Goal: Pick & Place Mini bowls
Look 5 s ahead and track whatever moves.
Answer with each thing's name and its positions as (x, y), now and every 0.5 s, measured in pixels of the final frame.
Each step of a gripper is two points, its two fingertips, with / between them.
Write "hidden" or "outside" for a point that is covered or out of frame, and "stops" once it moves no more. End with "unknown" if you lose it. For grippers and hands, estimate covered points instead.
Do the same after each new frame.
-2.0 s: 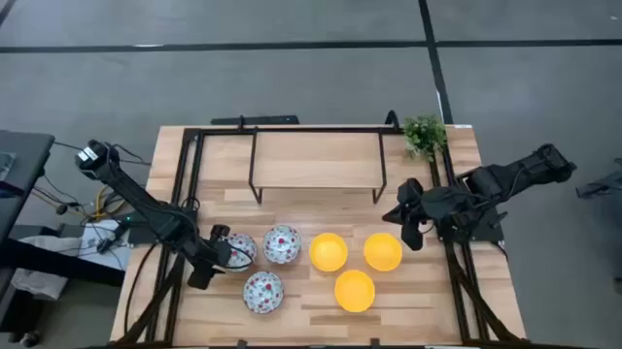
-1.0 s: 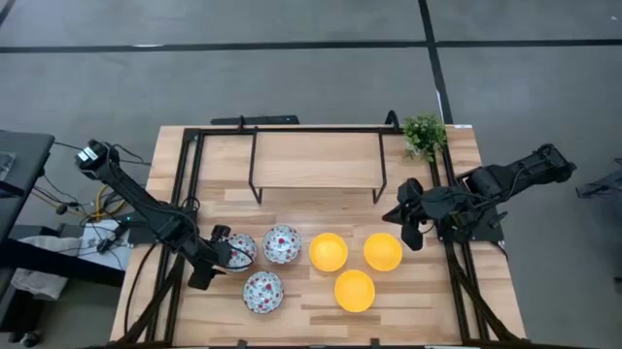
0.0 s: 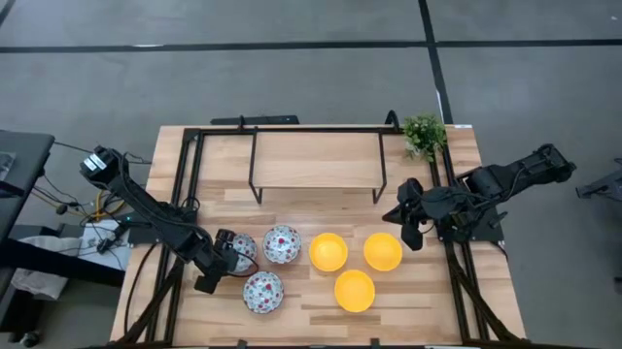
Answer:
floral patterned bowl with red exterior: (238, 252) (238, 252) (238, 252) (238, 252) (238, 252) (238, 252) (237, 253) (240, 248) (249, 233) (265, 213) (287, 200)
robot's left gripper: (232, 260)/(227, 274) (232, 263)/(228, 273) (232, 266)/(230, 271) (232, 266)/(231, 271) (233, 267)/(231, 271) (234, 270)/(234, 272) (233, 270)/(233, 271) (232, 269)/(232, 270) (250, 249)/(250, 250) (262, 232)/(262, 233) (294, 221)/(294, 222)
robot's right gripper: (383, 219)/(383, 219) (383, 219)/(383, 219) (383, 219)/(383, 219) (383, 219)/(383, 219) (383, 219)/(383, 219) (383, 219)/(383, 219) (383, 219)/(383, 219) (383, 219)/(383, 219) (372, 206)/(372, 206) (364, 188)/(364, 188) (358, 174)/(358, 174)

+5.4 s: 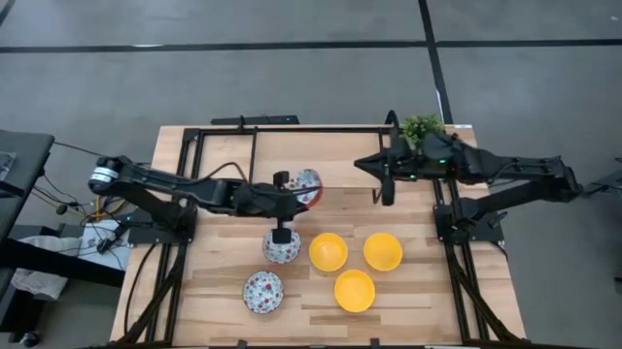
floral patterned bowl with red exterior: (304, 189) (305, 203) (297, 216) (292, 224) (292, 231) (293, 239) (295, 242) (296, 243) (299, 242) stops
robot's left gripper: (309, 208)/(309, 209) (309, 218)/(309, 219) (289, 240)/(289, 241) (287, 245)/(287, 246) (285, 251)/(285, 252) (286, 258)/(286, 259) (289, 259)/(288, 260) (291, 258)/(290, 260) (295, 255)/(292, 260) (298, 255)/(295, 261) (299, 253)/(296, 260)
robot's right gripper: (352, 164)/(352, 163) (328, 183)/(329, 175) (320, 214)/(317, 206) (315, 228)/(311, 220) (315, 238)/(311, 231) (311, 249)/(306, 242) (311, 252)/(307, 245) (312, 252)/(309, 248) (311, 253)/(311, 252) (314, 256)/(314, 256) (315, 256)/(315, 256)

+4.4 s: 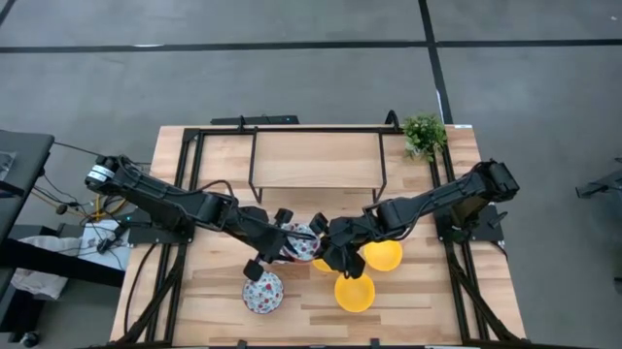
floral patterned bowl with red exterior: (301, 242) (302, 242) (303, 242) (307, 237) (314, 214) (324, 179) (338, 150) (348, 138) (354, 140) (355, 146) (355, 151)
robot's left gripper: (298, 255)/(295, 261) (299, 254)/(296, 260) (302, 246)/(295, 261) (294, 226)/(290, 243) (275, 197)/(274, 215) (271, 193)/(270, 212) stops
robot's right gripper: (314, 255)/(314, 255) (315, 256)/(315, 256) (315, 256)/(315, 256) (321, 253)/(321, 253) (326, 230)/(326, 230) (334, 194)/(334, 194) (345, 165)/(344, 165) (355, 154)/(355, 154) (357, 159)/(357, 159) (356, 164)/(356, 164) (357, 168)/(357, 168)

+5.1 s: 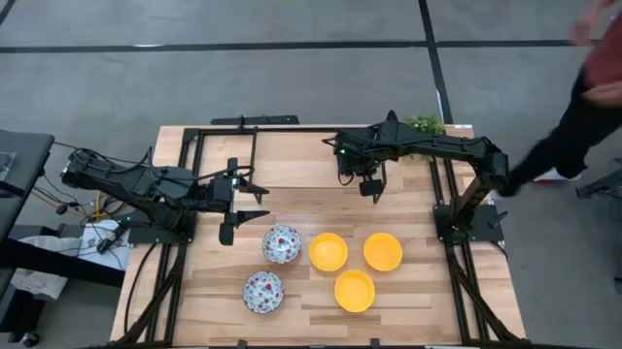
robot's left gripper: (271, 193)/(270, 212) (271, 193)/(270, 212) (271, 193)/(270, 212) (271, 193)/(270, 212) (272, 191)/(271, 209) (273, 204)/(274, 220) (251, 262)/(251, 276) (247, 273)/(252, 285) (235, 294)/(231, 309) (248, 289)/(239, 302) (253, 293)/(243, 305)
robot's right gripper: (358, 169)/(358, 168) (358, 171)/(358, 169) (359, 172)/(357, 167) (357, 174)/(355, 162) (357, 171)/(354, 157) (385, 162)/(387, 147) (410, 166)/(409, 150) (392, 191)/(390, 175) (391, 208)/(387, 194) (393, 213)/(390, 200) (393, 213)/(390, 201)

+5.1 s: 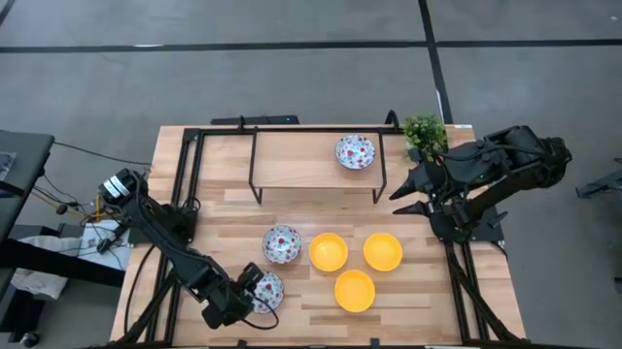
floral patterned bowl with red exterior: (263, 292) (263, 292) (263, 292) (263, 292) (263, 290) (262, 287) (268, 259) (274, 229) (278, 230) (280, 234) (281, 240)
robot's left gripper: (254, 296)/(243, 307) (252, 294)/(241, 305) (254, 297)/(244, 307) (255, 297)/(246, 307) (251, 303)/(248, 306) (248, 307)/(247, 308) (264, 271)/(263, 272) (270, 252)/(269, 253) (272, 250)/(271, 251) (271, 252)/(271, 254) (270, 258)/(269, 259)
robot's right gripper: (393, 213)/(390, 201) (393, 213)/(390, 201) (393, 213)/(390, 201) (393, 213)/(390, 201) (393, 213)/(390, 201) (393, 213)/(390, 201) (380, 220)/(377, 208) (330, 232)/(325, 222) (304, 216)/(300, 207) (301, 235)/(295, 227) (302, 242)/(295, 235)

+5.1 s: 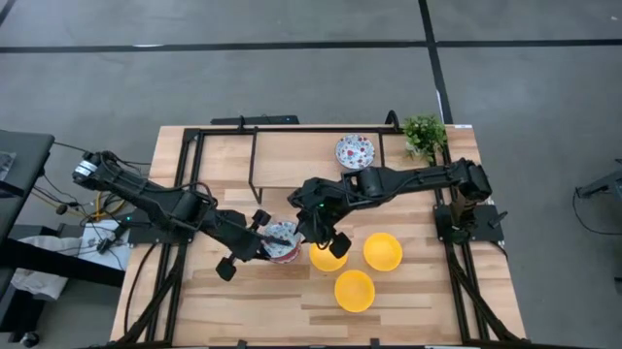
floral patterned bowl with red exterior: (282, 241) (284, 241) (286, 240) (288, 239) (289, 232) (289, 231) (289, 224) (296, 197) (324, 169) (352, 139) (367, 120)
robot's left gripper: (270, 258)/(269, 259) (274, 259)/(273, 260) (277, 254)/(276, 255) (278, 253)/(277, 255) (285, 244)/(282, 250) (286, 239)/(280, 251) (271, 224)/(266, 236) (264, 219)/(259, 231) (264, 219)/(259, 231) (265, 214)/(261, 227) (267, 208)/(263, 221)
robot's right gripper: (302, 243)/(296, 236) (304, 247)/(297, 240) (305, 249)/(302, 245) (304, 249)/(304, 249) (303, 246)/(303, 246) (305, 247)/(305, 247) (304, 242)/(304, 242) (309, 213)/(309, 213) (333, 187)/(333, 187) (363, 155)/(363, 155) (373, 130)/(373, 130)

